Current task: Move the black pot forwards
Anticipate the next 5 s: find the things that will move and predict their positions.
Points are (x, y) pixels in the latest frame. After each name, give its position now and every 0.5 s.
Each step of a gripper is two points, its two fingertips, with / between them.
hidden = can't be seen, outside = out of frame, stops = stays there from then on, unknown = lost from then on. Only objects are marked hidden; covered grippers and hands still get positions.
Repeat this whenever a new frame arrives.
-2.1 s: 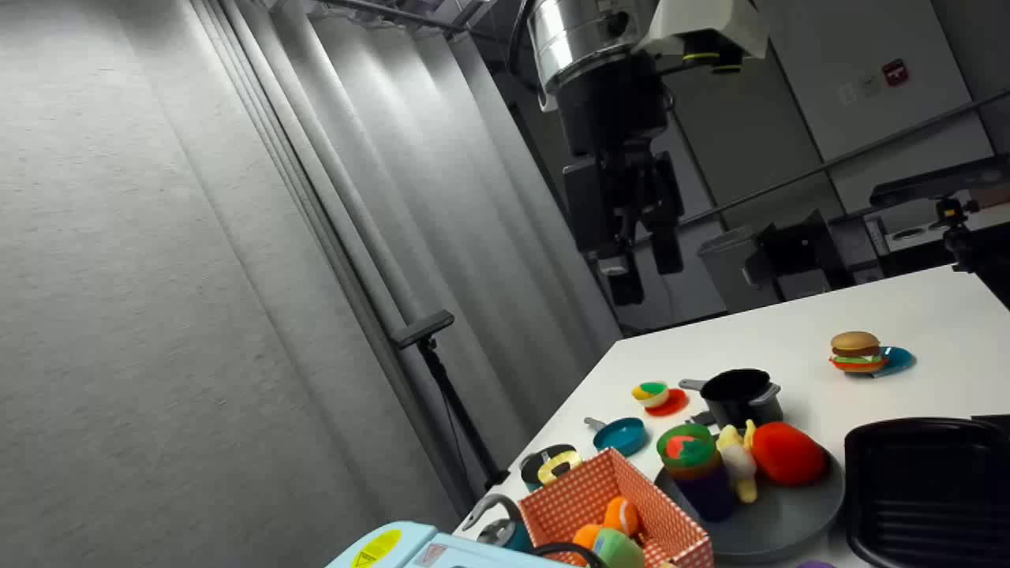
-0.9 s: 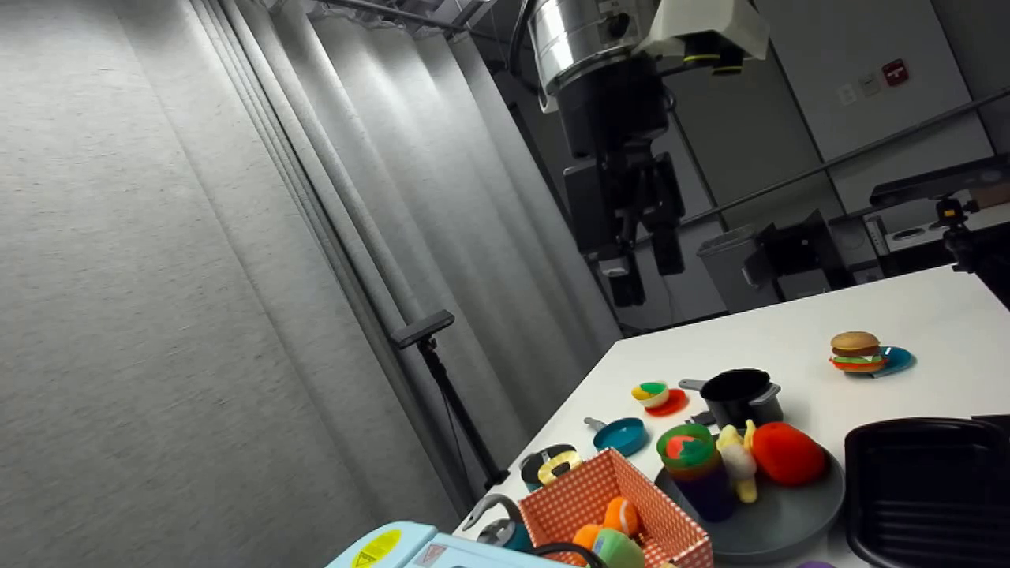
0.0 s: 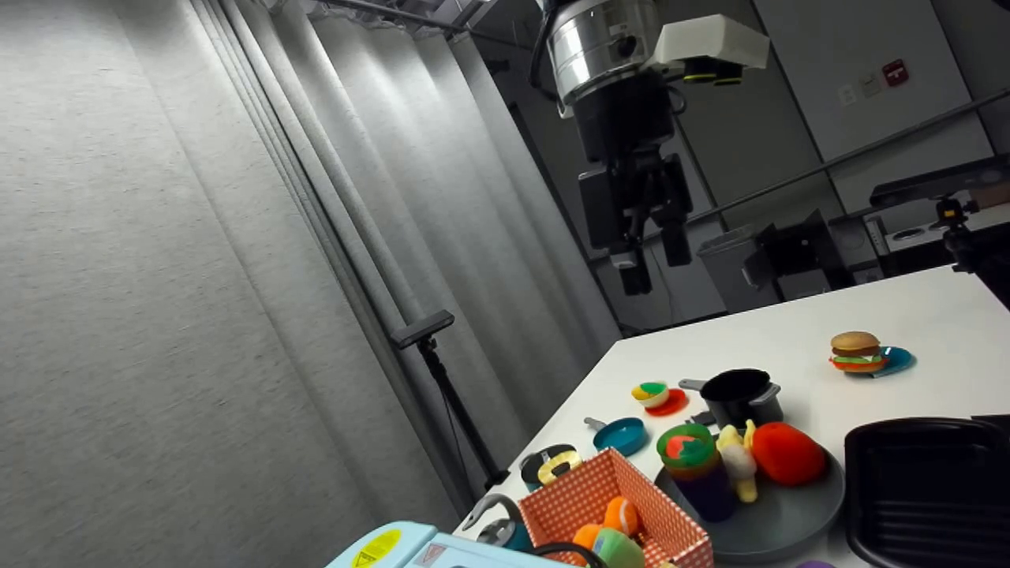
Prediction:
gripper: (679, 266)/(642, 293) (700, 241)/(663, 267) (729, 218)/(693, 244) (742, 214)/(705, 240) (751, 224)/(714, 252) (760, 247)/(723, 274) (771, 265)/(731, 291) (779, 288)/(737, 314) (783, 314)/(739, 339) (788, 336)/(743, 361) (783, 345)/(738, 371)

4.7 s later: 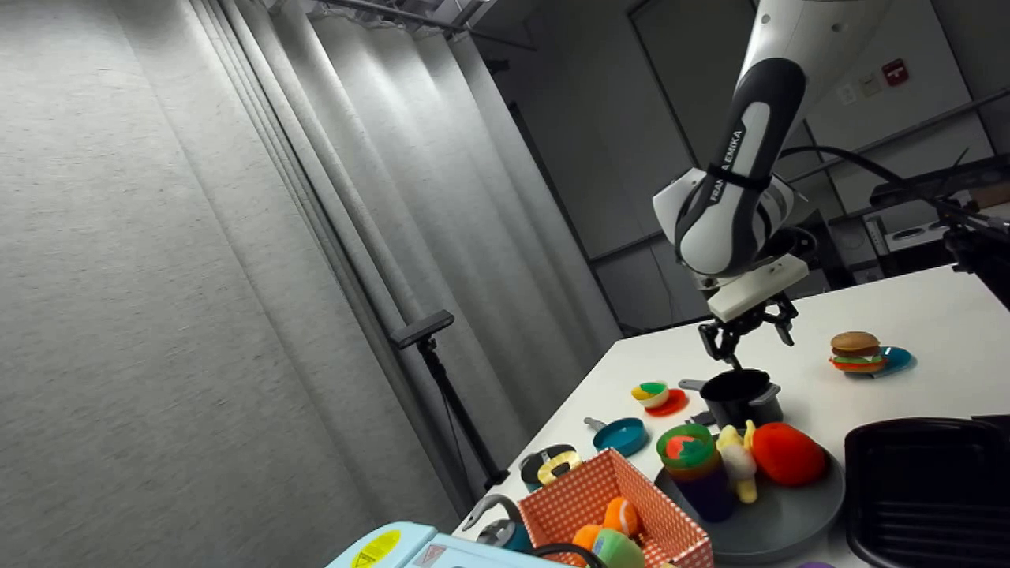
black pot with grey handle: (739, 398) (739, 398) (739, 398) (739, 398) (739, 398) (737, 398) (732, 397) (732, 384) (742, 368) (762, 354) (782, 353)
gripper: (787, 342)/(742, 368) (783, 345)/(738, 370) (788, 352)/(742, 377) (796, 375)/(748, 398) (785, 368)/(740, 388) (774, 377)/(755, 385) (762, 377)/(759, 378) (757, 360)/(754, 362) (751, 340)/(749, 341) (766, 326)/(765, 328) (772, 330)/(772, 331)

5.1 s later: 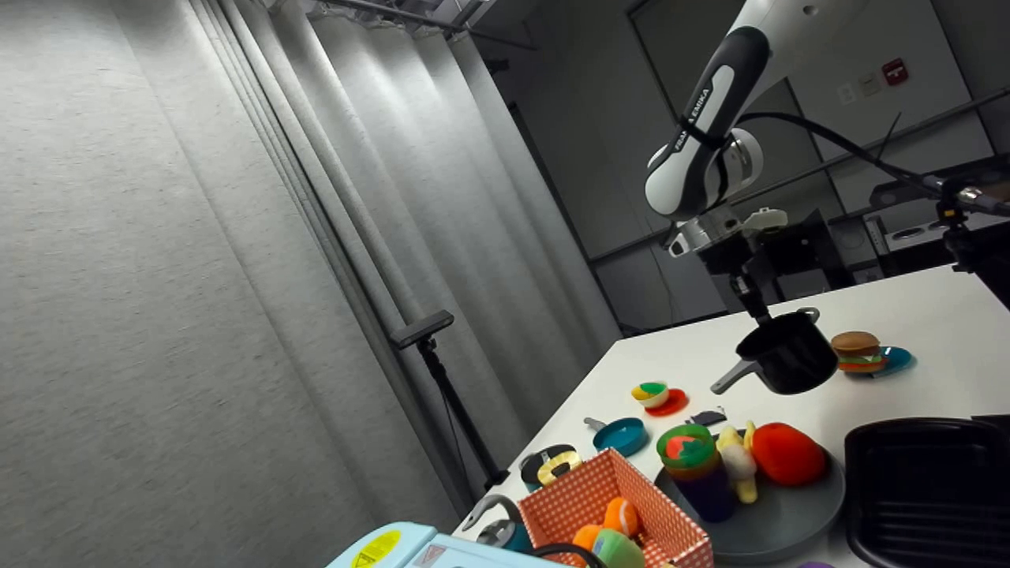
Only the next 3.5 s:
black pot with grey handle: (784, 353) (787, 353) (776, 367) (783, 396) stops
gripper: (773, 331)/(773, 332) (772, 334)/(773, 335) (762, 342)/(762, 344) (772, 363)/(773, 368) (758, 362)/(761, 379) (718, 339)/(717, 360) (722, 322)/(713, 344) (749, 312)/(740, 336)

